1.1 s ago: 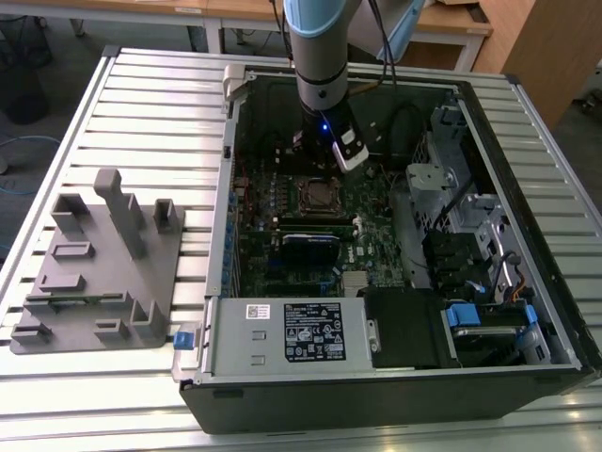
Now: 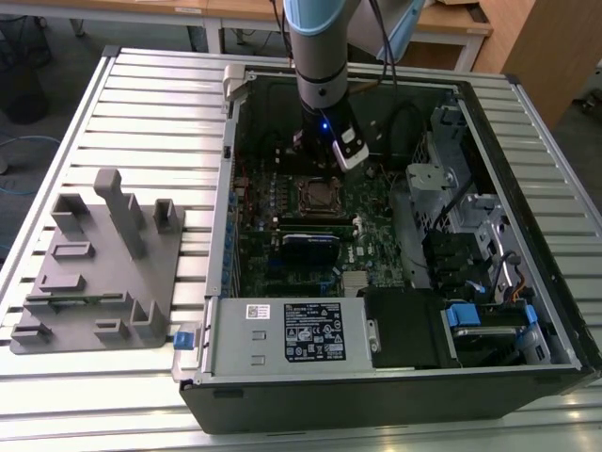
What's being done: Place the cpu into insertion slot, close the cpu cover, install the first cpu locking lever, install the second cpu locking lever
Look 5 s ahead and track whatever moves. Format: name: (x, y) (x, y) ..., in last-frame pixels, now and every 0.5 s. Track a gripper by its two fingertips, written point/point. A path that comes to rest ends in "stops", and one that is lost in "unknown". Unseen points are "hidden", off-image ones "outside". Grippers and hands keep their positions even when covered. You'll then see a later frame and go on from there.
black robot gripper: (325, 182)/(329, 182) (323, 179)/(327, 179) (321, 177)/(326, 177) (319, 174)/(324, 174) (317, 173)/(322, 173) (315, 175)/(320, 175) (313, 178)/(317, 178) (310, 181)/(315, 181) (309, 183)/(314, 183) stops

